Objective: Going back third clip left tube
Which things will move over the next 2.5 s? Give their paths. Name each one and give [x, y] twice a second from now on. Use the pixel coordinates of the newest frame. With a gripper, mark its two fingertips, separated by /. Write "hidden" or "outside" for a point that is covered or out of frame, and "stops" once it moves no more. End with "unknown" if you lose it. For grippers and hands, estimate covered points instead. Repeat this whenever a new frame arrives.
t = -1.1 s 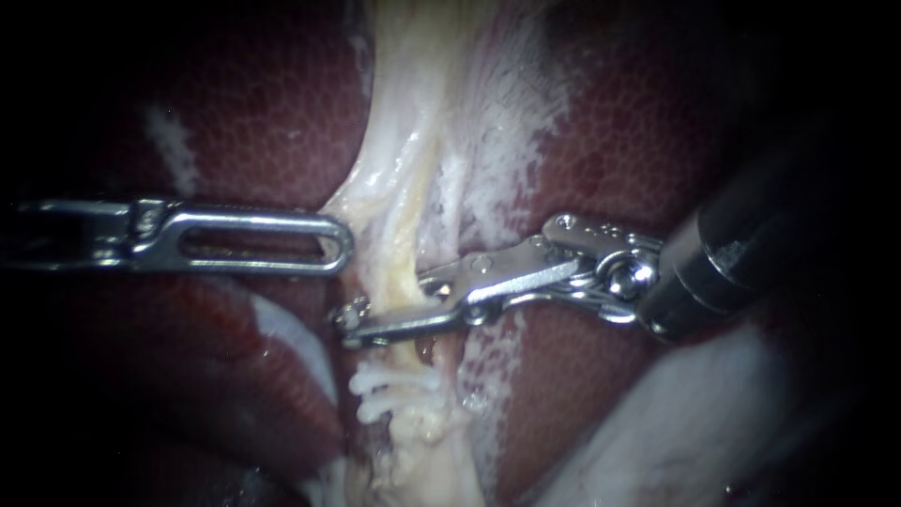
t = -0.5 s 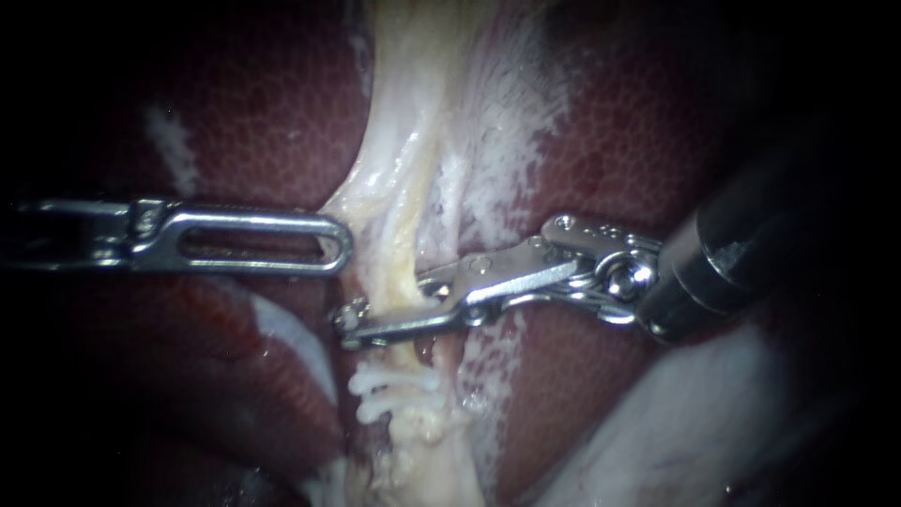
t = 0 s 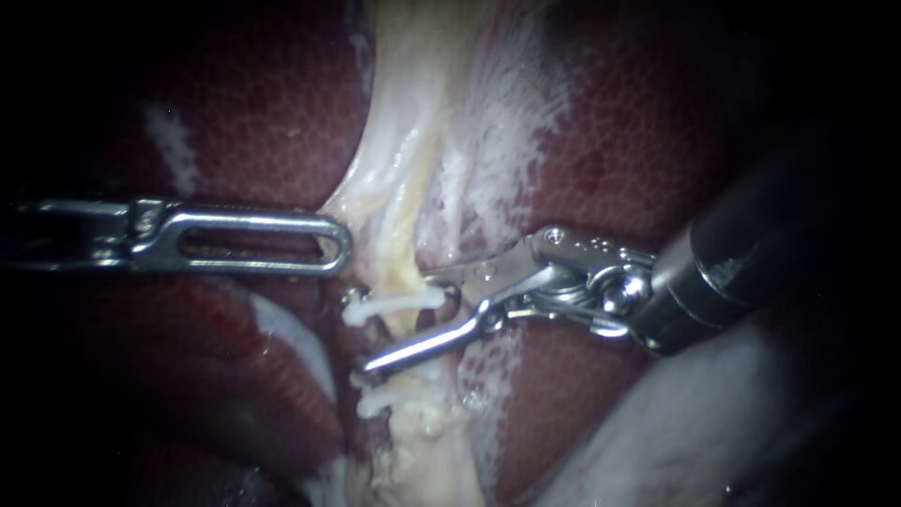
white surgical clip: [393, 304] [389, 297] [398, 306] [400, 304] [411, 302] [422, 300]
pale yellowish tissue duct: [396, 276] [390, 273] [397, 279] [398, 279] [409, 278] [420, 276]
left gripper: [351, 246]/[346, 239] [351, 246]/[346, 239] [348, 246]/[343, 239] [349, 244]/[345, 237] [367, 244]/[363, 237] [385, 245]/[381, 238]
right gripper: [348, 294]/[356, 375] [365, 266]/[373, 349] [432, 268]/[452, 356] [527, 245]/[545, 335] [538, 244]/[557, 336] [549, 244]/[569, 338]

